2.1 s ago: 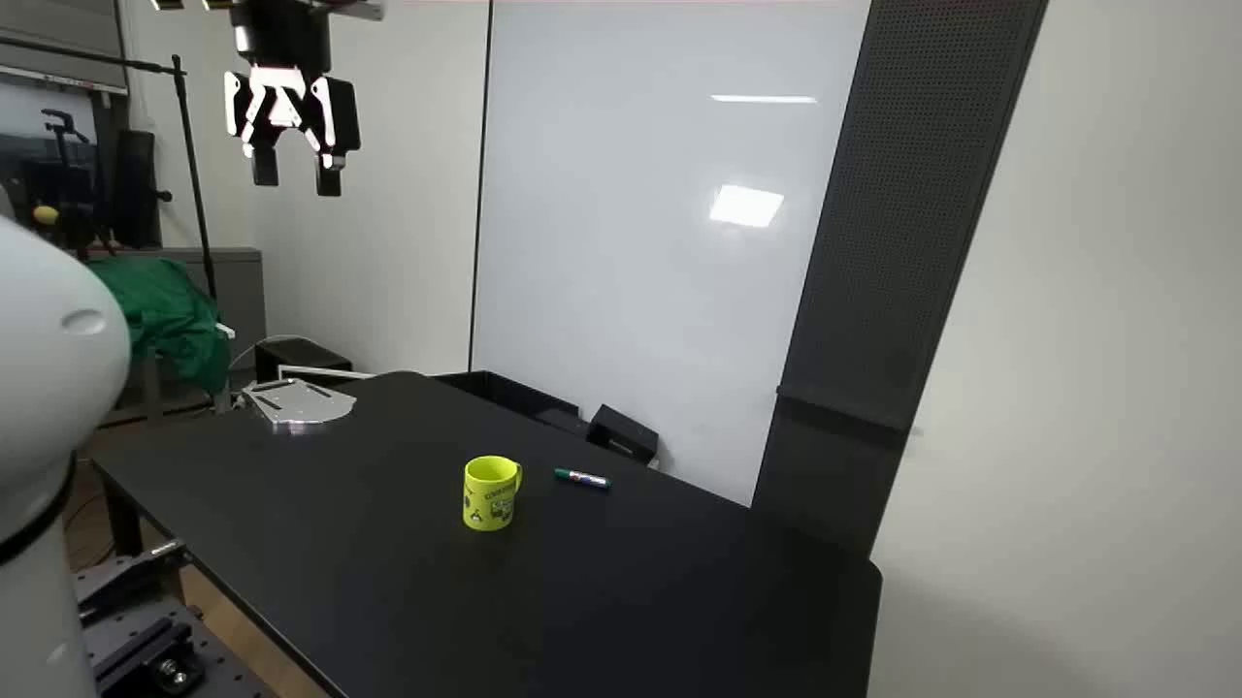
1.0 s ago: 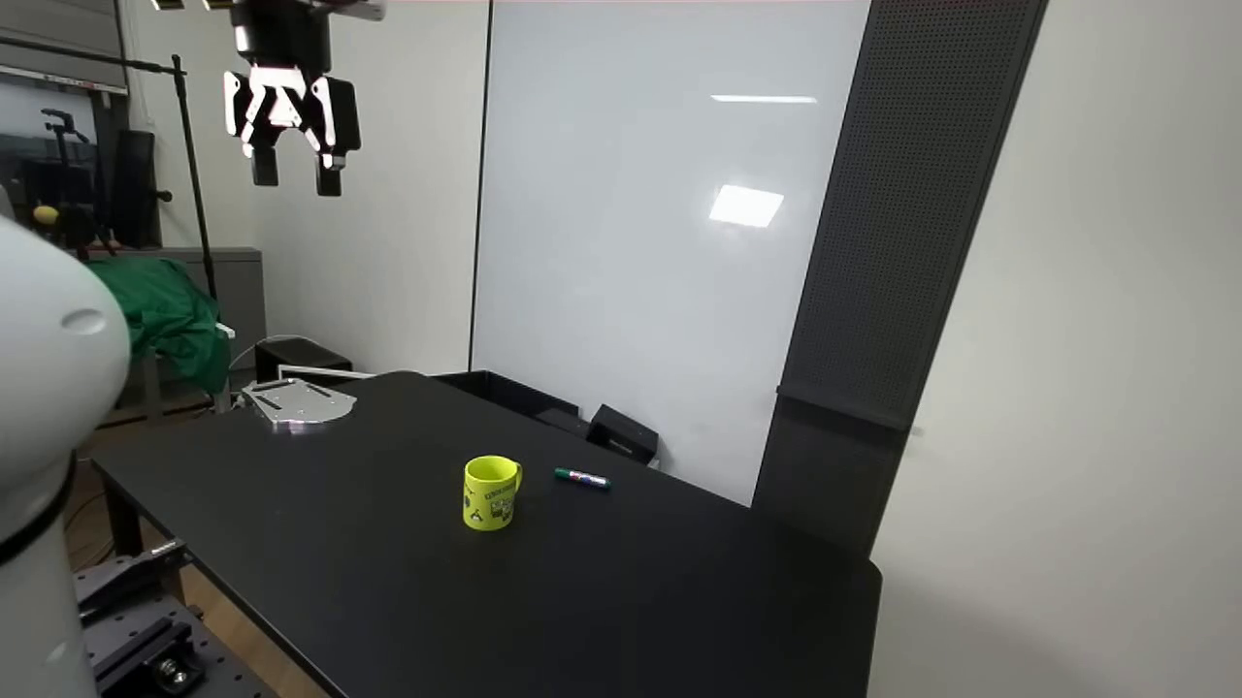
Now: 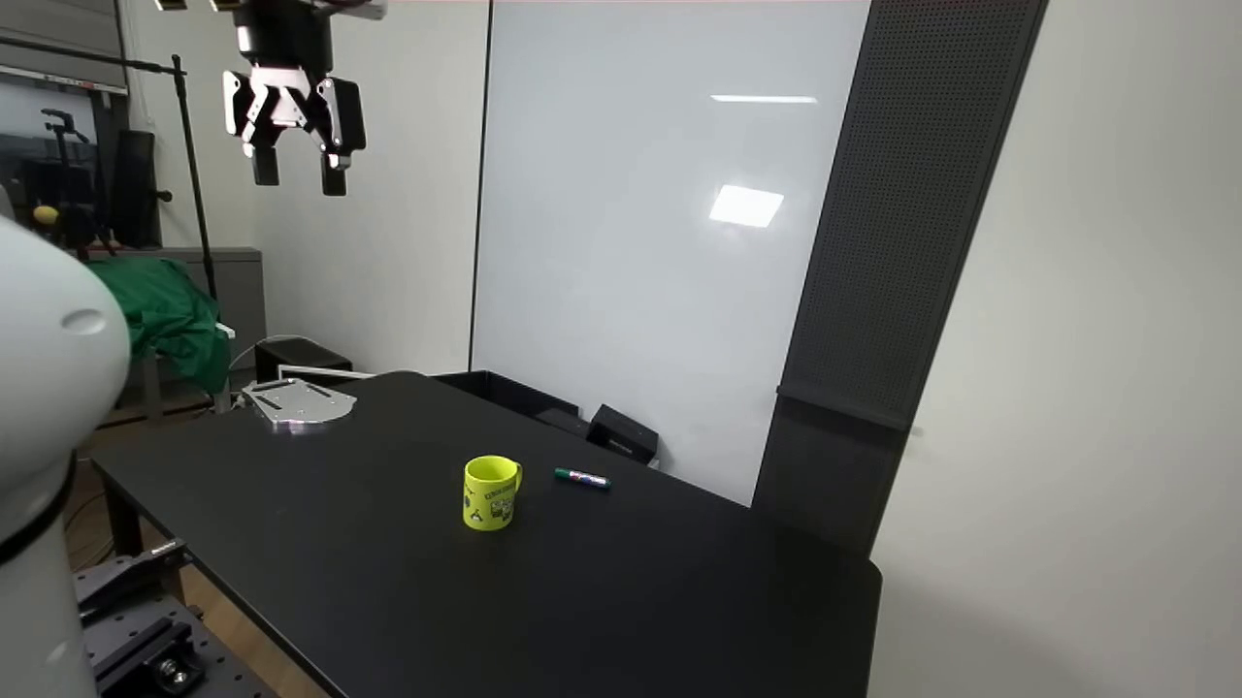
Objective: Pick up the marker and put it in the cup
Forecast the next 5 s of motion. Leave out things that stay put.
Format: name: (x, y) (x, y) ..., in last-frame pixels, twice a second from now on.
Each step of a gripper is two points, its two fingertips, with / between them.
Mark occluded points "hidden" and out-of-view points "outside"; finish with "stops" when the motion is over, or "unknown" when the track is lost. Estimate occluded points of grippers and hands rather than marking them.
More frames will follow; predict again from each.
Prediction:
gripper: (335, 193)/(272, 184) (390, 159)/(327, 154) (446, 159)/(388, 156) (494, 169)/(439, 168) (535, 196)/(485, 195) (579, 224)/(534, 222) (581, 229)/(537, 227) (582, 230)/(537, 227) (608, 248)/(565, 245) (635, 270)/(595, 266) (650, 293)/(619, 286)

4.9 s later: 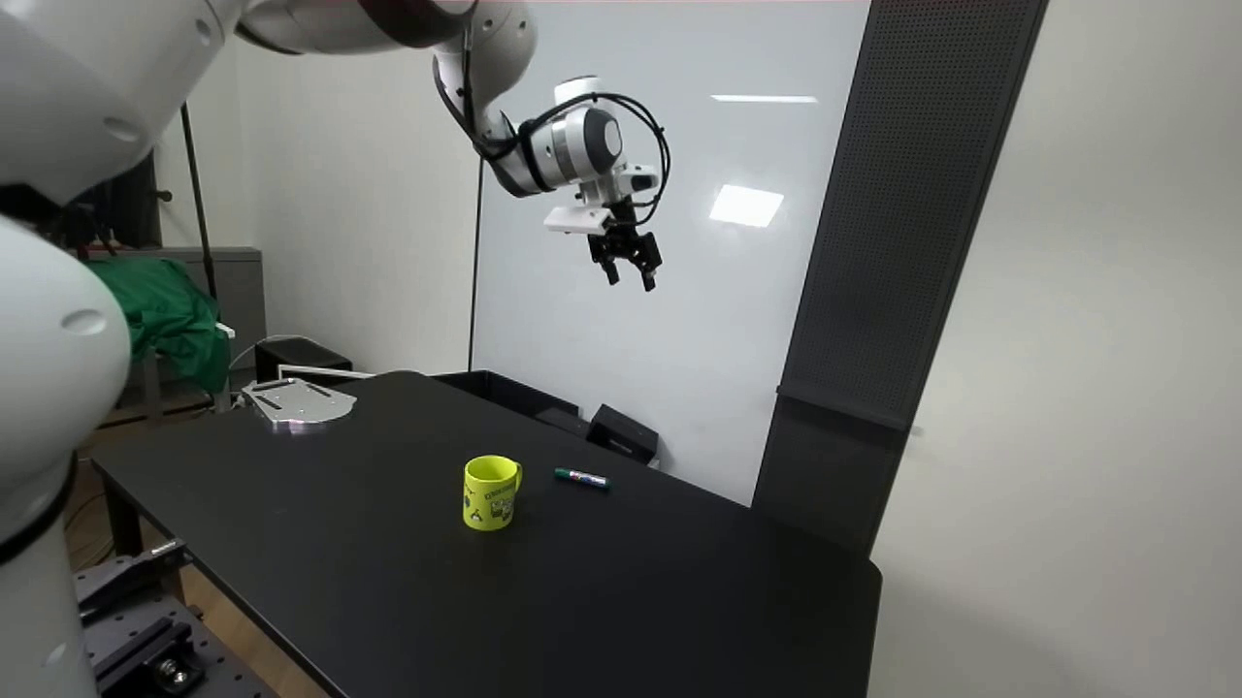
gripper: (649, 289)/(616, 283) (648, 324)/(628, 312) (632, 352)/(625, 334) (617, 384)/(617, 365) (611, 392)/(612, 372) (611, 391)/(612, 371) (610, 401)/(611, 381) (604, 434)/(608, 413) (593, 456)/(600, 435) (588, 474)/(598, 452) (589, 486)/(600, 464)

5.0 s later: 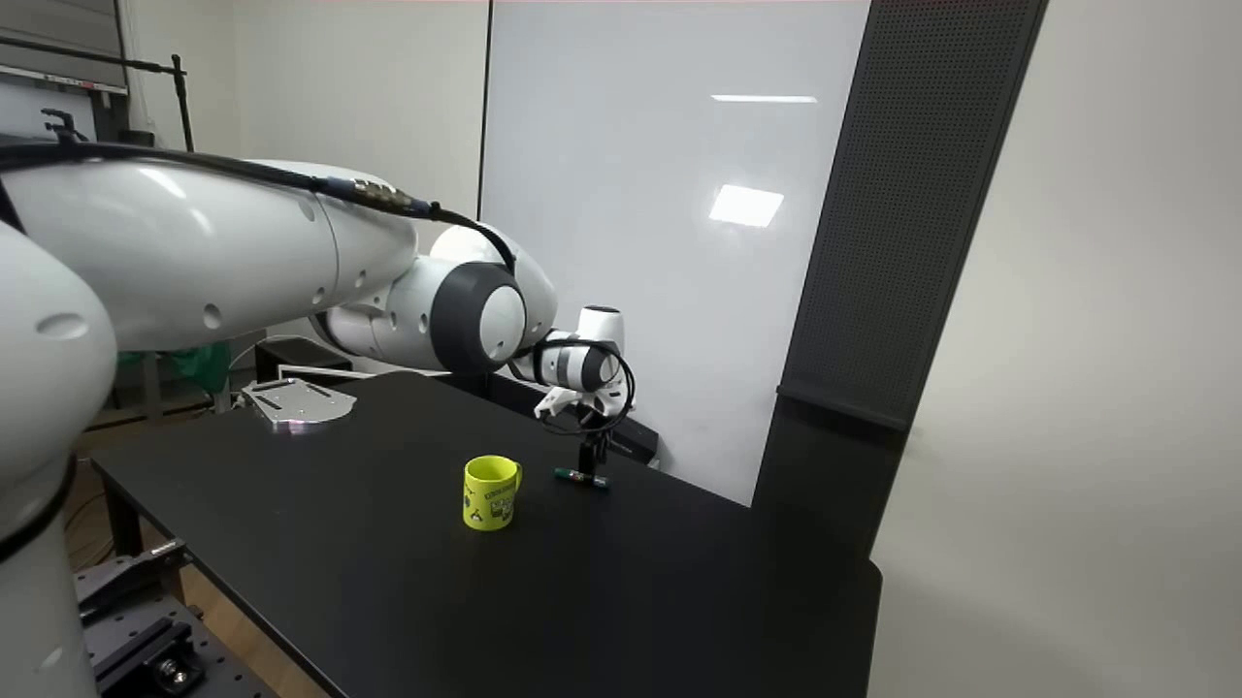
green-capped marker: (582, 479) (586, 476) (590, 474) (590, 454) (590, 420) (593, 398) (586, 390) (579, 381) (576, 378) (576, 380) (571, 387)
gripper: (589, 486)/(600, 464) (596, 487)/(602, 475) (606, 486)/(609, 481) (609, 463)/(612, 459) (611, 417)/(612, 414) (619, 390)/(618, 389) (607, 375)/(604, 375) (594, 369)/(591, 369) stops

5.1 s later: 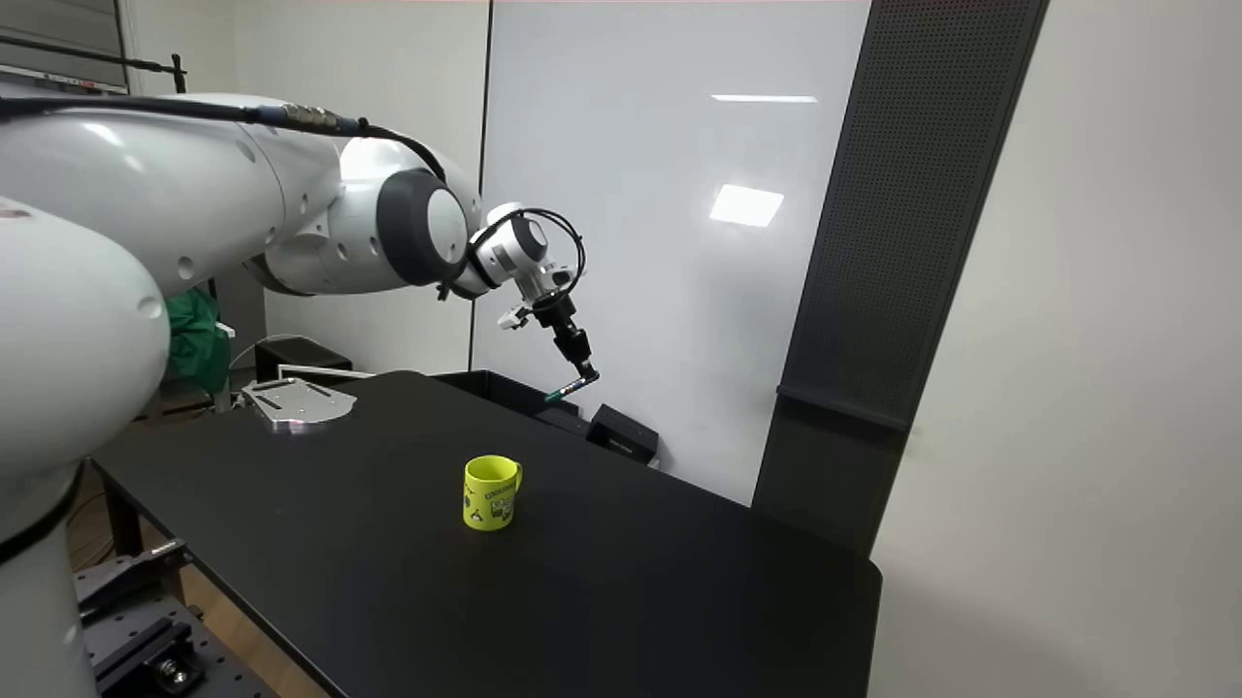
green-capped marker: (571, 388) (574, 388) (590, 390) (602, 397) (613, 405) (610, 409) (606, 410) (603, 412) stops
gripper: (590, 377)/(587, 376) (592, 377)/(588, 377) (608, 378)/(603, 379) (628, 383)/(622, 384) (633, 391)/(627, 392) (631, 395)/(624, 396) (626, 396)/(619, 397) (622, 398)/(614, 398) stops

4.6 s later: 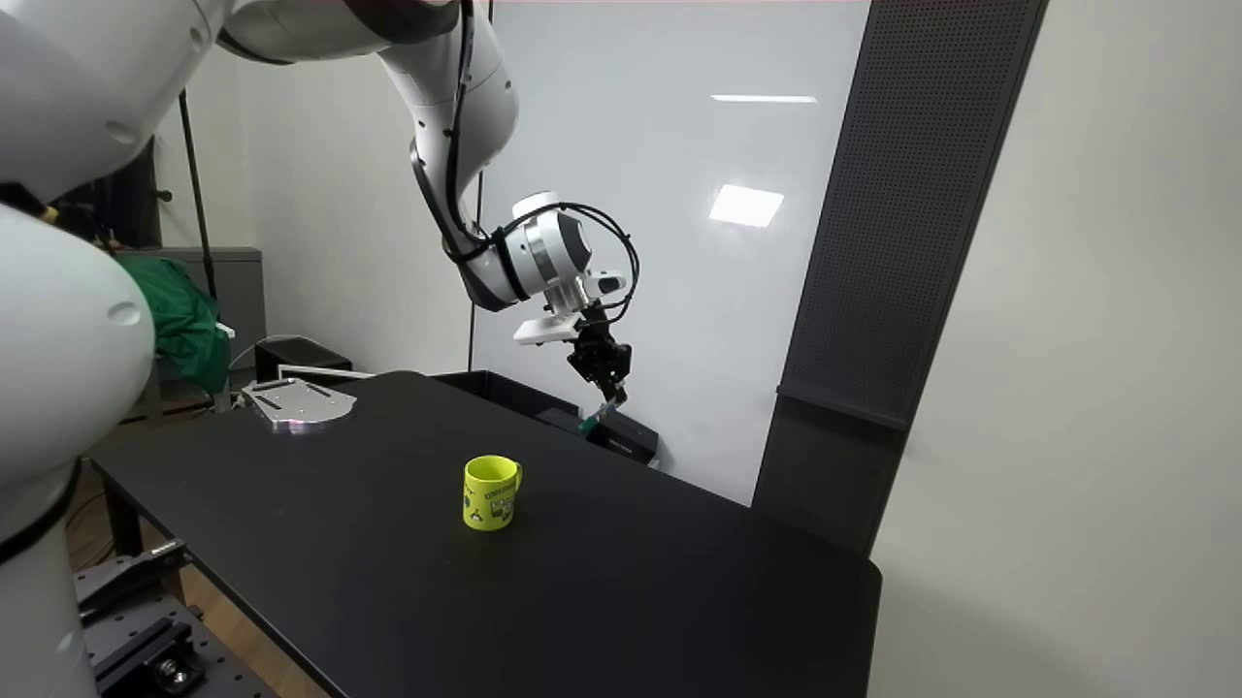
green-capped marker: (603, 413) (593, 415) (569, 416) (545, 417) (520, 419) (508, 423) (507, 425) (508, 425) (508, 427) (501, 430) (493, 436)
gripper: (621, 398)/(612, 398) (612, 400)/(604, 400) (592, 400)/(584, 400) (551, 403)/(542, 404) (538, 406)/(530, 406) (526, 410)/(517, 408) (526, 411)/(517, 410) (528, 411)/(519, 409) (528, 412)/(519, 410) (520, 414)/(511, 412) (508, 420)/(499, 419)

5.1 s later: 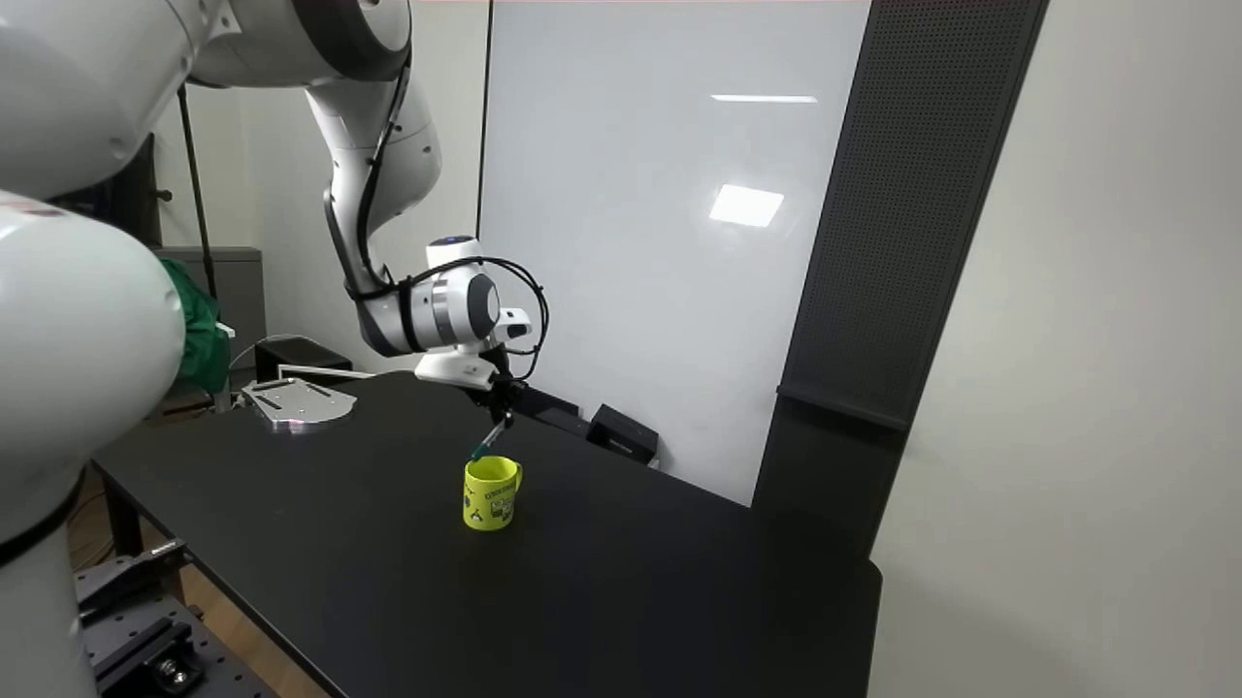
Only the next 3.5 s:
green-capped marker: (491, 438) (490, 443) (489, 447) (489, 450) (489, 450) (489, 450) (490, 454) (491, 471)

